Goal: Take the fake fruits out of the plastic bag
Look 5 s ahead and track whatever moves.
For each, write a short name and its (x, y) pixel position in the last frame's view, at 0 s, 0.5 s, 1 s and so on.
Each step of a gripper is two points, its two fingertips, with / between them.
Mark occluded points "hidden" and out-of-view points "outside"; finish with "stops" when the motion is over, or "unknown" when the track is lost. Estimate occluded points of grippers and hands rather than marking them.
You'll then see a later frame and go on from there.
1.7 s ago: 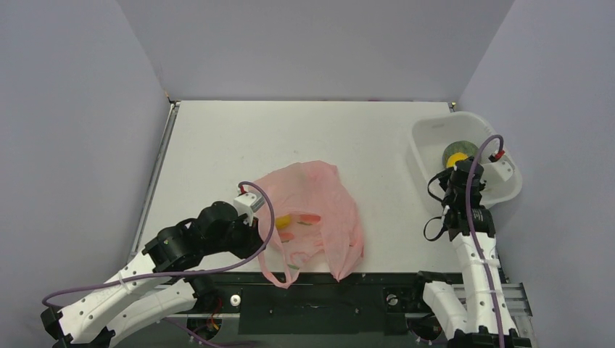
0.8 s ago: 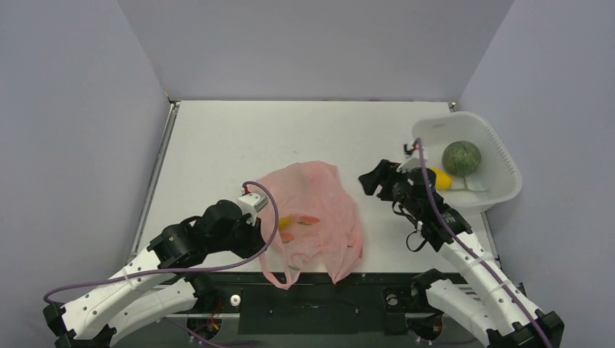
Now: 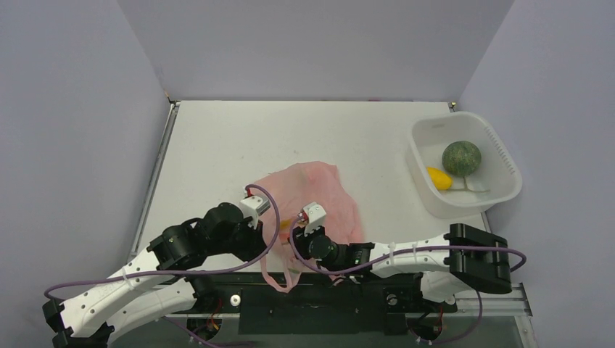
pink plastic bag: (308, 219) (302, 215) (296, 212) (293, 211) (290, 210) (282, 207) stops
yellow fake pear: (283, 221) hidden hidden hidden hidden hidden hidden (285, 221) (298, 219) hidden hidden
robot's right gripper: (289, 238)/(297, 233) (269, 226)/(293, 214) (254, 218)/(272, 208) (273, 216)/(276, 214) (255, 224)/(276, 211) (247, 218)/(268, 208) (258, 211)/(274, 204) (279, 230)/(295, 221) (285, 239)/(300, 227) (340, 195)/(359, 191) (417, 163)/(436, 175)

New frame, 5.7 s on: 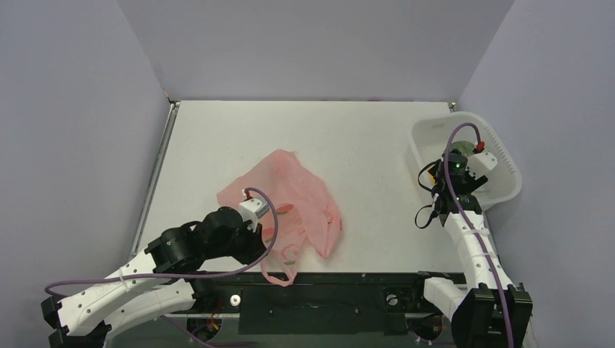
robot's left gripper: (267, 251)/(268, 252) (267, 251)/(268, 252) (267, 251)/(269, 252) (266, 250)/(268, 251) (266, 249)/(268, 250) (266, 249)/(268, 250) (266, 249)/(268, 250) (266, 249)/(268, 250) (263, 246)/(264, 247) (256, 228)/(268, 236) (283, 189)/(297, 201)
robot's right gripper: (444, 169)/(460, 183) (437, 167)/(458, 185) (433, 163)/(455, 182) (377, 166)/(405, 173) (302, 238)/(326, 221) (304, 252)/(327, 236) (322, 234)/(326, 232) (324, 209)/(326, 208) (347, 184)/(349, 184) (332, 196)/(334, 195) (333, 195)/(335, 194)

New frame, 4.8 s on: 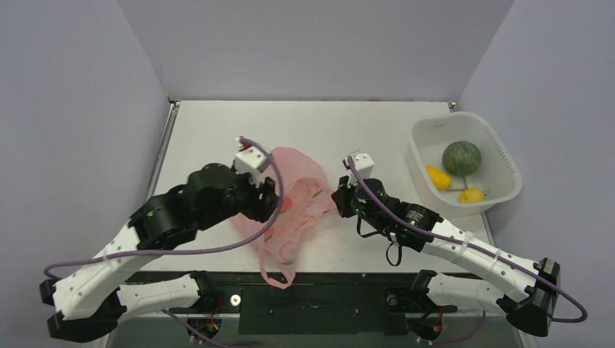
pink plastic bag: (284, 207) (285, 206) (285, 206) (284, 210) (283, 215) (285, 220) (286, 222) (286, 223) (285, 221) (290, 224) (293, 226)
robot's left gripper: (268, 188)/(283, 199) (281, 188)/(291, 200) (286, 189)/(287, 190) (286, 186)/(288, 188) (285, 188)/(286, 190) (289, 193)/(290, 194) (288, 195)/(294, 199) (238, 179)/(250, 179) (224, 192)/(234, 189) (248, 205)/(253, 204) (260, 213)/(265, 212)
robot's right gripper: (332, 196)/(334, 195) (335, 193)/(337, 193) (347, 184)/(368, 182) (328, 213)/(352, 200) (291, 236)/(299, 230) (265, 231)/(276, 225) (255, 230)/(276, 218) (255, 230)/(276, 218) (248, 226)/(270, 215) (247, 228)/(271, 216) (254, 227)/(278, 217)

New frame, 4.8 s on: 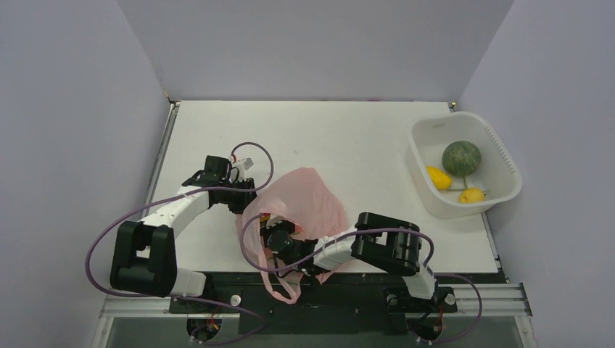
pink plastic bag: (292, 225) (293, 226) (292, 227) (293, 225) (294, 224) (298, 221) (303, 217) stops
orange-yellow fake fruit: (264, 217) (264, 217) hidden (258, 203) hidden hidden hidden hidden hidden hidden (283, 208)
robot's left gripper: (259, 211)/(264, 211) (257, 212)/(262, 212) (249, 209)/(256, 209) (252, 211)/(259, 210) (271, 221)/(274, 221) (250, 198)/(261, 200) (222, 204)/(240, 194) (239, 227)/(250, 220) (254, 237)/(265, 231) (264, 233)/(278, 228) (257, 236)/(258, 236)
robot's right gripper: (249, 228)/(274, 216) (262, 223)/(276, 217) (271, 220)/(274, 219) (273, 225)/(281, 221) (260, 223)/(285, 211) (272, 220)/(278, 217) (266, 222)/(285, 212) (265, 228)/(288, 217) (260, 225)/(283, 215) (262, 223)/(286, 213) (272, 229)/(295, 218)

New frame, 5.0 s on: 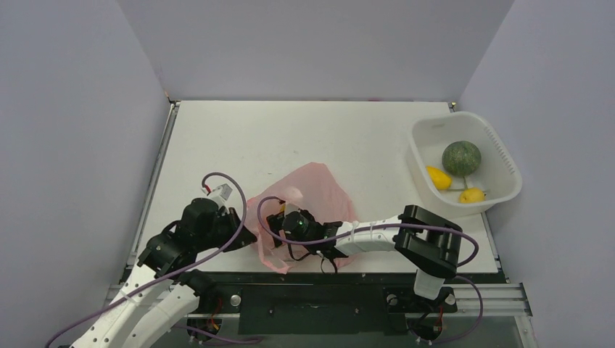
pink plastic bag: (302, 216) (299, 217) (299, 215) (299, 217) (299, 228) (296, 234) (294, 233) (292, 230) stops
green fake lime: hidden hidden (289, 203) (285, 210) (282, 217) hidden hidden hidden hidden hidden (302, 228)
orange-yellow fake fruit: (283, 208) (273, 203) (266, 204) (270, 218) (263, 229) (256, 228) (256, 226) hidden hidden hidden (253, 227)
robot's left gripper: (254, 238)/(256, 237) (249, 250)/(251, 250) (257, 249)/(259, 250) (261, 220)/(262, 221) (249, 246)/(257, 248) (238, 211)/(255, 211) (255, 197)/(267, 194) (275, 206)/(282, 205) (268, 208)/(276, 207) (220, 176)/(236, 174) (246, 203)/(257, 208)
robot's right gripper: (273, 230)/(296, 218) (267, 224)/(291, 214) (270, 218)/(289, 210) (284, 216)/(301, 210) (290, 217)/(313, 210) (278, 242)/(301, 229) (271, 229)/(297, 218) (266, 220)/(287, 212) (271, 222)/(290, 214) (279, 220)/(298, 211) (288, 226)/(306, 215)

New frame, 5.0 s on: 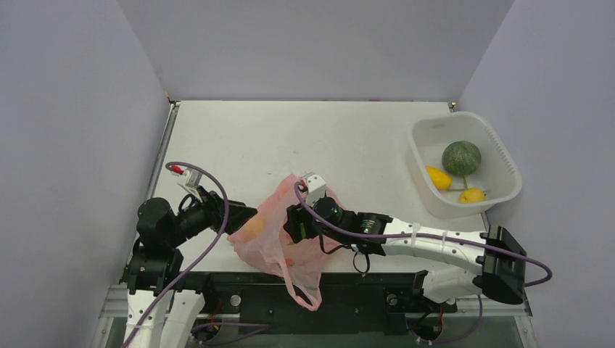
pink plastic bag: (287, 232) (290, 232) (295, 226) (298, 219) stops
green fake lime: (301, 229) (315, 227) (337, 217) hidden hidden hidden (446, 194) stops
robot's left gripper: (245, 203)/(256, 207) (280, 222)/(292, 232) (278, 217)/(280, 218) (274, 203)/(276, 204) (276, 208)/(277, 209) (280, 212)/(281, 214) (283, 215)/(285, 217) (284, 216)/(285, 218) (285, 217)/(286, 219) (285, 218)/(286, 220) (281, 215)/(288, 224)
robot's right gripper: (286, 226)/(304, 214) (295, 227)/(312, 217) (318, 225)/(337, 215) (360, 176)/(384, 173) (413, 149)/(435, 159) (439, 157)/(457, 170) (434, 159)/(457, 175) (391, 152)/(418, 160) (330, 205)/(351, 198) (303, 244)/(312, 237) (277, 250)/(286, 244)

